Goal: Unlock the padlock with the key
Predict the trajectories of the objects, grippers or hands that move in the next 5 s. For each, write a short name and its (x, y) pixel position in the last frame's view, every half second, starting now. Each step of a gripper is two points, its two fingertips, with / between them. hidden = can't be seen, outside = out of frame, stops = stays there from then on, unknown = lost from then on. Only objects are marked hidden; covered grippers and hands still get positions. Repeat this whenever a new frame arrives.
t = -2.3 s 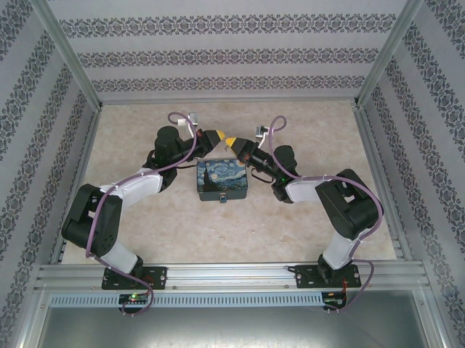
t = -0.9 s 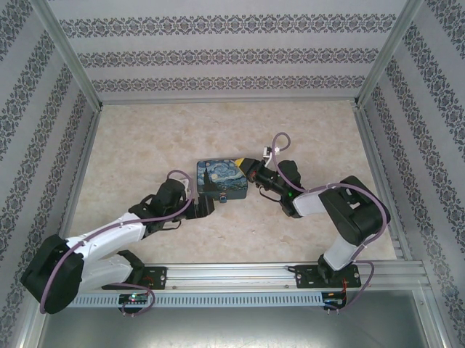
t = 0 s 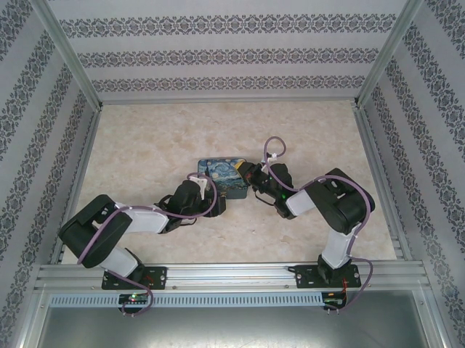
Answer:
Starry Night tin box: (222, 178) (222, 174) (224, 170) (226, 169) (229, 168) stops
robot's left gripper: (213, 202)/(225, 203) (217, 196)/(229, 199) (211, 188)/(223, 191) (219, 187)/(232, 192) (225, 188)/(237, 191) (226, 188)/(235, 187) (225, 190)/(234, 188) (224, 188)/(233, 186) (225, 187)/(231, 185) (223, 188)/(228, 187) (223, 189)/(227, 188)

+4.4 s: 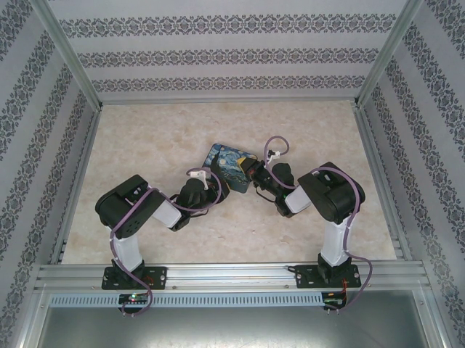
small silver key: (235, 166) (235, 166) (236, 166) (237, 167) (241, 180) (241, 199) (242, 197) (241, 193) (239, 190) stops
robot's left gripper: (223, 188)/(228, 187) (223, 189)/(227, 188) (226, 188)/(227, 188) (226, 189)/(227, 189) (228, 190)/(229, 189) (231, 187)/(232, 186) stops
robot's right gripper: (239, 161)/(239, 161) (239, 161)/(239, 161) (239, 161)/(239, 161) (239, 161)/(239, 161) (244, 182)/(244, 182) (244, 198)/(244, 198) (245, 195)/(245, 195) (244, 193)/(244, 193) (242, 189)/(242, 189) stops

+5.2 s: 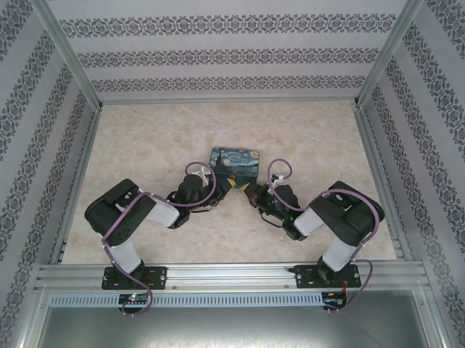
robot's left gripper: (233, 184)/(234, 184) (233, 185)/(234, 184) (233, 184)/(233, 183) (234, 179)/(234, 178) (233, 175)/(233, 174) (234, 175)/(234, 174) (233, 176)/(234, 175) (232, 178)/(232, 178) (232, 187)/(232, 186) stops
robot's right gripper: (243, 187)/(243, 187) (242, 187)/(242, 187) (241, 186)/(241, 187) (242, 181)/(242, 181) (241, 175)/(241, 176) (240, 173)/(240, 173) (239, 174)/(239, 174) (236, 175)/(238, 180) (246, 184)/(249, 193) (244, 189)/(249, 193) (240, 194)/(251, 190)

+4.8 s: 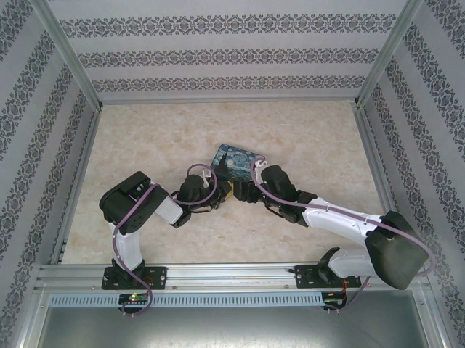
Starry Night tin box: (238, 168) (238, 168) (239, 168) (239, 168) (239, 167) (238, 167) (238, 167) (238, 167) (237, 165) (236, 160) (234, 158)
robot's left gripper: (234, 188)/(234, 187) (235, 188)/(235, 188) (235, 189)/(235, 188) (235, 188)/(235, 188) (235, 188)/(235, 187) (234, 187)/(234, 187) (234, 187)/(235, 187) (234, 187)/(235, 187) (232, 192)/(235, 187) (222, 197)/(232, 183) (207, 181)/(225, 171)
robot's right gripper: (235, 186)/(246, 184) (241, 203)/(249, 197) (239, 198)/(244, 194) (244, 194)/(244, 194) (239, 197)/(244, 193) (243, 192)/(243, 192) (237, 193)/(247, 187) (238, 186)/(251, 184) (235, 190)/(247, 191) (237, 174)/(249, 176) (242, 166)/(253, 169)

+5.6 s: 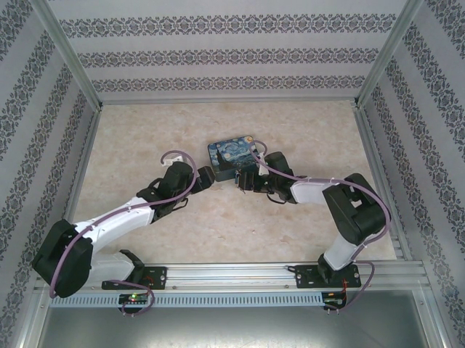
Starry Night tin box: (234, 158) (234, 158) (233, 158) (232, 159) (231, 158) (230, 159) (229, 159) (226, 159) (224, 159) stops
small blue padlock: (238, 179) hidden hidden hidden hidden hidden hidden hidden hidden hidden (226, 177)
small silver key: (242, 189) (242, 190) (242, 190) (240, 189) hidden hidden hidden hidden (229, 190) (227, 189) (225, 187)
robot's left gripper: (188, 182)/(210, 173) (187, 181)/(209, 171) (194, 184)/(215, 174) (189, 192)/(209, 178) (190, 195)/(209, 181) (190, 195)/(209, 181) (201, 194)/(220, 188) (220, 191)/(229, 190) (223, 189)/(229, 188) (218, 189)/(225, 187) (216, 190)/(221, 188)
robot's right gripper: (240, 181)/(249, 182) (233, 179)/(241, 180) (234, 179)/(239, 180) (231, 179)/(238, 180) (229, 182)/(235, 182) (231, 180)/(233, 180) (231, 181)/(232, 182) (228, 184)/(229, 184) (228, 183)/(228, 183) stops

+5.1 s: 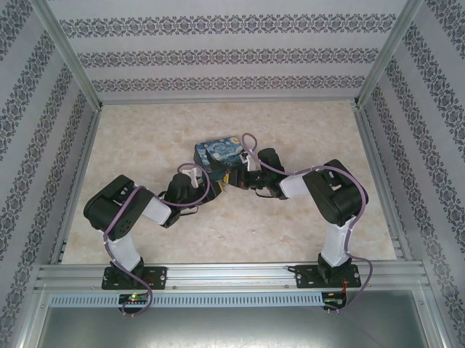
robot's left gripper: (216, 189)/(222, 187) (220, 188)/(224, 186) (222, 184)/(223, 184) (221, 183)/(221, 183) (220, 185)/(220, 185) (214, 187)/(226, 190) (201, 181)/(218, 178) (212, 189)/(220, 185) (217, 185)/(223, 182) stops

